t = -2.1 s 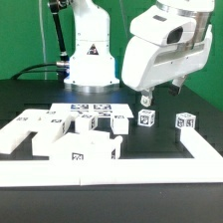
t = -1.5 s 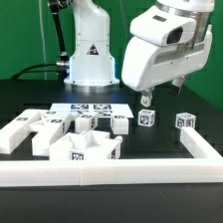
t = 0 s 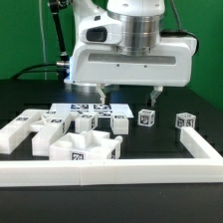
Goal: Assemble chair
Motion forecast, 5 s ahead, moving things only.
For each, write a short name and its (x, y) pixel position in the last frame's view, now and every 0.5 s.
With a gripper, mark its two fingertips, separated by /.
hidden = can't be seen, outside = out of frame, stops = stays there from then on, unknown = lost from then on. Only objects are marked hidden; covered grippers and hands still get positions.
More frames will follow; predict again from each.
white chair seat: (86, 147) (86, 147) (86, 147) (86, 147) (86, 147) (86, 147) (85, 148) (82, 149) (90, 149) (110, 149) (133, 149)
gripper: (110, 104)/(145, 106) (112, 112)/(149, 113) (111, 114)/(149, 115) (95, 134)/(135, 135) (92, 137)/(131, 140) (92, 146)/(131, 149) (105, 148)/(118, 149) (111, 148)/(113, 148) (118, 147)/(120, 147) (138, 146)/(140, 146) (158, 147)/(160, 147)

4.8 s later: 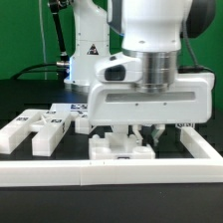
white chair seat: (121, 149) (150, 149) (158, 149) (161, 149) stops
gripper: (147, 147)/(149, 147) (174, 147)/(176, 147) (181, 146)/(183, 146) (175, 128)/(194, 127) (147, 114)/(184, 113) (143, 117)/(179, 115) (121, 115)/(155, 113) (111, 113)/(144, 111) (106, 113)/(138, 111) (105, 120)/(136, 118) (104, 126)/(135, 124)

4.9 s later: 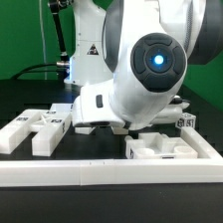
white chair leg: (120, 123) (120, 123) (119, 123) (130, 100) (139, 93) (146, 98) (160, 102) (166, 109) (177, 106) (195, 116) (190, 122)
gripper: (105, 126)/(136, 124) (107, 128)/(129, 126) (111, 127)/(125, 127) (123, 107)/(137, 107) (127, 106)/(142, 105) (140, 96)/(157, 95) (147, 97)/(164, 97) (157, 96)/(175, 95) (169, 91)/(187, 90) (189, 103)/(205, 102) (185, 106)/(202, 105)

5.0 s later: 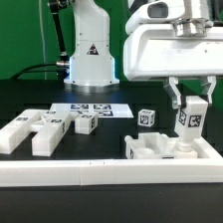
white chair seat: (161, 149) (160, 149) (161, 149) (160, 150) (160, 150) (160, 150) (160, 150) (160, 150) (160, 150) (164, 149) (170, 149)
white chair leg: (190, 122) (187, 126) (190, 131) (188, 131) (188, 131) (188, 131) (188, 131) (188, 131) (187, 131) (190, 131) (193, 132)
gripper: (185, 106)/(202, 105) (181, 112)/(198, 112) (184, 116)/(200, 116) (180, 117)/(200, 116) (171, 116)/(206, 114) (168, 113)/(205, 112) (172, 118)/(208, 115) (171, 120)/(207, 116) (177, 120)/(203, 117) (181, 119)/(200, 118) (185, 118)/(204, 120)

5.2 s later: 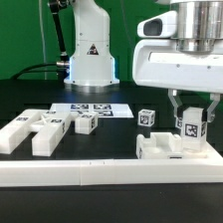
gripper: (185, 118)/(203, 120) (186, 117)/(201, 121) (182, 115)/(208, 122) (177, 116)/(219, 120) (178, 120)/(221, 120) (181, 122)/(220, 119) (191, 120)/(209, 120) (189, 120)/(208, 122) (189, 120)/(204, 123) (189, 119)/(204, 124) (179, 119)/(217, 125)

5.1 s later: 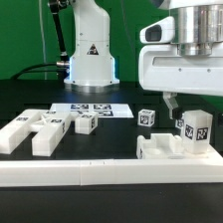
gripper: (180, 119)/(219, 124) (180, 122)/outside (177, 124)/(217, 121) (182, 124)/(210, 121) (187, 123)/(206, 122) (186, 122)/(205, 124) (189, 122)/(203, 125) (190, 122)/(203, 126) (181, 121)/(221, 125) (181, 123)/outside (180, 126)/(219, 122)

